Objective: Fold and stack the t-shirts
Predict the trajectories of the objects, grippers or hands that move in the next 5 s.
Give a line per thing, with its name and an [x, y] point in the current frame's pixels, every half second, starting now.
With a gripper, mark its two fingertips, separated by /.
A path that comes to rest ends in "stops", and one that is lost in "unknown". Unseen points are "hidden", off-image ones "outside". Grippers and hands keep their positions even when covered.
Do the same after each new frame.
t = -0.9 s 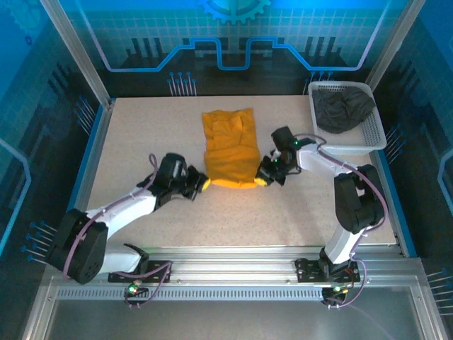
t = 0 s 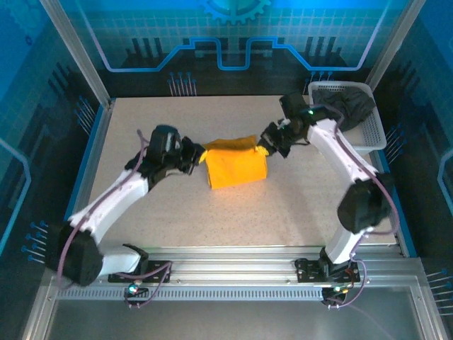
orange t-shirt: [236, 162] [234, 160] [235, 159] [234, 157] [195, 143] [156, 123] [146, 117] stops
robot's left gripper: [205, 152]/[206, 152] [204, 146]/[208, 137] [225, 169]/[232, 155] [250, 182]/[252, 168] [212, 159]/[212, 159] [157, 134]/[157, 134] [151, 136]/[160, 119] [167, 126]/[181, 107] [133, 188]/[160, 180] [131, 178]/[154, 170] [139, 172]/[162, 168]
robot's right gripper: [258, 151]/[258, 152] [243, 137]/[250, 145] [267, 126]/[276, 135] [277, 166]/[285, 174] [277, 169]/[285, 177] [272, 165]/[280, 172] [267, 153]/[278, 162] [278, 119]/[298, 132] [307, 173]/[335, 177] [305, 170]/[331, 172] [298, 163]/[322, 162]

